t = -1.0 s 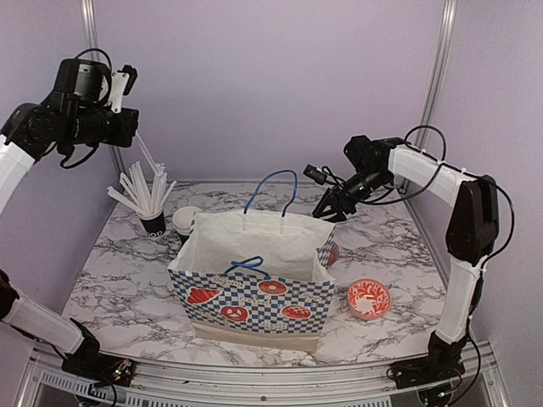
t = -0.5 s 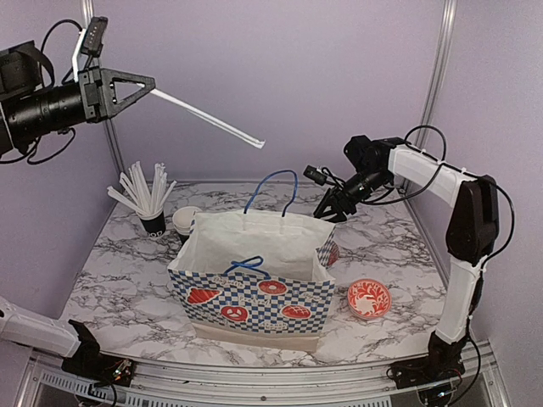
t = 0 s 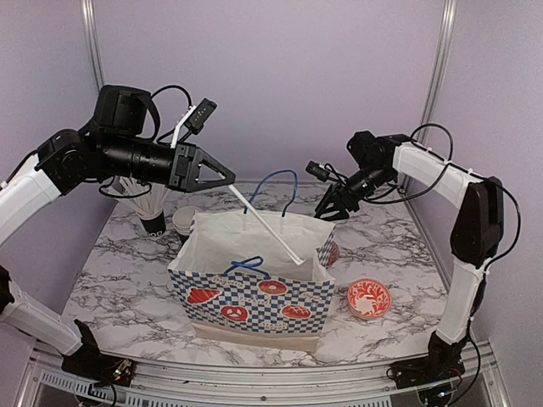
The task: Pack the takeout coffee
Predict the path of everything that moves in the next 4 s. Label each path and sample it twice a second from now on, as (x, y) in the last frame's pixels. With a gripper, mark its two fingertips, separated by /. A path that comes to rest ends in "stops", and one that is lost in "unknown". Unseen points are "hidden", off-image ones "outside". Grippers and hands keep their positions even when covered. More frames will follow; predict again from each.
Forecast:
white wrapped straw: (265, 224) hidden hidden hidden (259, 285) (261, 288) hidden hidden hidden
checkered paper bag with blue handles: (253, 278) (253, 278) (253, 278) (252, 279) (249, 285) (249, 302) (249, 296) (250, 286) (251, 276)
robot's left gripper: (232, 179)/(234, 179) (236, 156)/(251, 164) (247, 178)/(260, 191) (268, 193)/(270, 195) (257, 211)/(257, 211) (262, 248)/(262, 248) (266, 261)/(266, 261) (264, 252)/(264, 252) (250, 214)/(254, 220)

